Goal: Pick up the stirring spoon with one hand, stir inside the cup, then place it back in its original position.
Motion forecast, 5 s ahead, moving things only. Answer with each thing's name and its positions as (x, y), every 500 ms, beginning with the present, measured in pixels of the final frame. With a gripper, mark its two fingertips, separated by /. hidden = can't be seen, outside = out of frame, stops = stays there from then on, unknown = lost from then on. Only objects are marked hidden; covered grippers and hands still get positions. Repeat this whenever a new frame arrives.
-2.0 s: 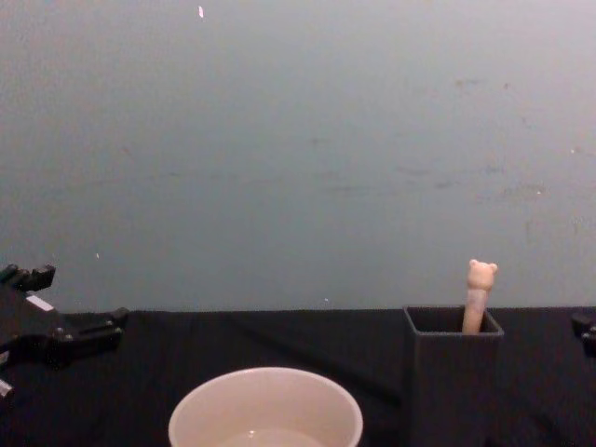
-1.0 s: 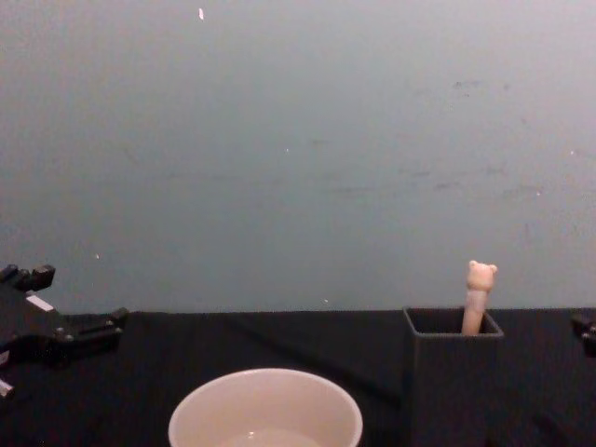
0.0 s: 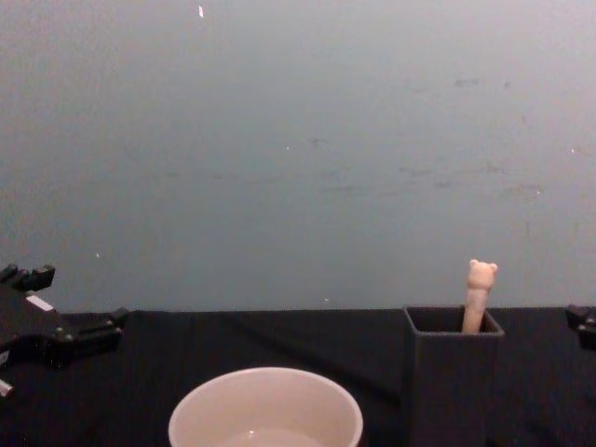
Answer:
spoon with bear-head handle: (465, 358) (465, 358) (465, 358) (465, 358) (465, 358) (465, 358) (465, 358) (465, 358) (465, 358) (467, 356) (473, 333)
robot's right gripper: (577, 315)/outside (591, 319)/outside (550, 310)/outside (484, 308)/(530, 272) (460, 301)/(506, 272) (453, 294)/(499, 269) (454, 294)/(500, 268) (460, 289)/(491, 271) (474, 283)/(485, 277) (474, 283)/(485, 277) (485, 260)/(495, 255)

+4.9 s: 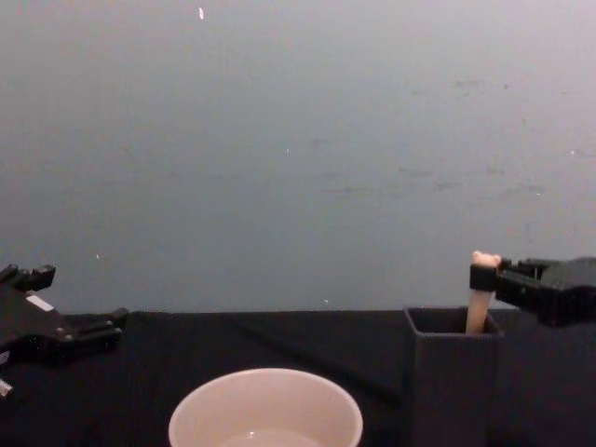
spoon with bear-head handle: (470, 350) (482, 263) (467, 191) (403, 208) (332, 279) (297, 343) (281, 380) (269, 384) (281, 365) (293, 346) (299, 391)
robot's right gripper: (479, 274)/(489, 269) (508, 188)/(518, 185) (510, 81)/(521, 82) (432, 109)/(443, 111) (343, 189)/(356, 186) (303, 257)/(317, 249) (287, 292)/(301, 283) (245, 297)/(260, 288) (228, 277)/(243, 269) (293, 265)/(306, 258) (315, 294)/(328, 285)

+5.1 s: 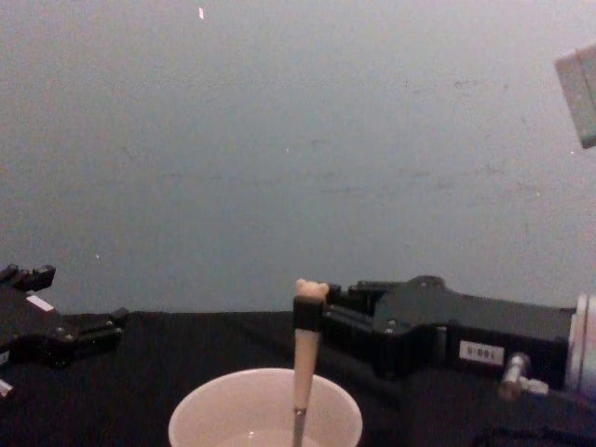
spoon with bear-head handle: (300, 400) (252, 395) (284, 366) (311, 382) (278, 404) (259, 376) (308, 373) (302, 375) (281, 344) (335, 276) (429, 197)
robot's right gripper: (305, 305)/(318, 296) (252, 304)/(266, 295) (281, 278)/(295, 271) (321, 296)/(334, 288) (272, 315)/(285, 305) (255, 285)/(269, 277) (319, 270)/(332, 264) (311, 302)/(324, 295) (293, 251)/(307, 246) (359, 182)/(372, 182) (467, 111)/(479, 117)

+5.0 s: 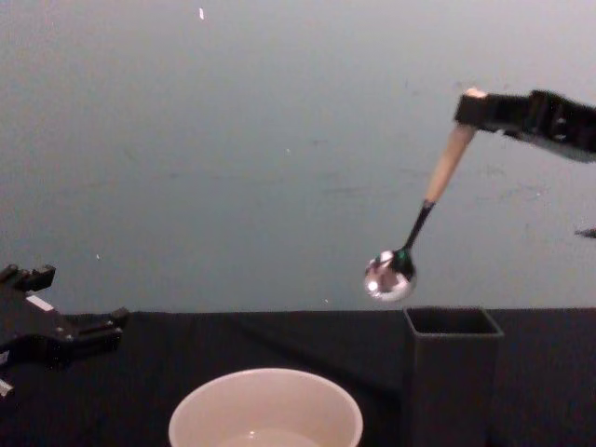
spoon with bear-head handle: (429, 197) (473, 214) (478, 265) (470, 326) (463, 360) (465, 363) (464, 359) (465, 355) (463, 358) stops
robot's right gripper: (467, 111)/(479, 117) (517, 123)/(529, 127) (508, 179)/(520, 180) (488, 245)/(501, 244) (474, 288)/(486, 285) (475, 294)/(487, 291) (475, 294)/(488, 292) (461, 300)/(493, 294) (451, 300)/(506, 289) (451, 299)/(506, 289) (467, 237)/(527, 233)

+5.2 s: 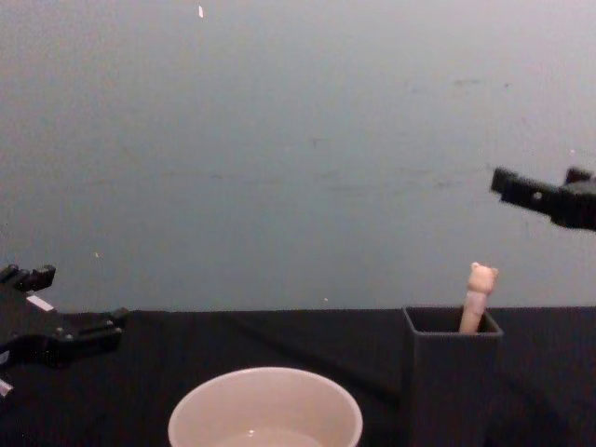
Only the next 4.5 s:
robot's right gripper: (503, 179)/(576, 175) (550, 293)/outside (550, 334)/outside stops

